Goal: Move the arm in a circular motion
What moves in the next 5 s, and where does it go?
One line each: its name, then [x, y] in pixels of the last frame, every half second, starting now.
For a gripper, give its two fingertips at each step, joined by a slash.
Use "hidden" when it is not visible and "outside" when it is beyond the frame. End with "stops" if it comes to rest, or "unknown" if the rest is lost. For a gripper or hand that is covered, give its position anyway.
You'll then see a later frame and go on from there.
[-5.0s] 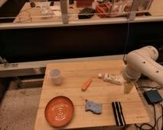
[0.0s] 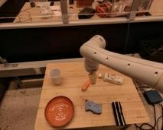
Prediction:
robot's right gripper: [92, 85]/[86, 69] [97, 85]/[92, 68] [101, 84]/[96, 68] [102, 85]/[98, 69] [104, 86]/[100, 70] [104, 87]/[100, 71] [104, 87]/[100, 71] [104, 88]/[100, 72] [104, 89]/[100, 72] [105, 89]/[100, 73] [106, 90]/[101, 73]

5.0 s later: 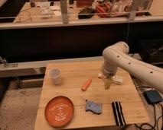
robot's right gripper: [106, 90]/[101, 73] [106, 90]/[100, 74] [106, 90]/[100, 74] [107, 91]/[101, 74] [108, 91]/[101, 75] [108, 91]/[101, 75] [108, 91]/[100, 75] [108, 92]/[100, 76] [108, 91]/[99, 76] [108, 91]/[99, 76] [108, 91]/[98, 76]

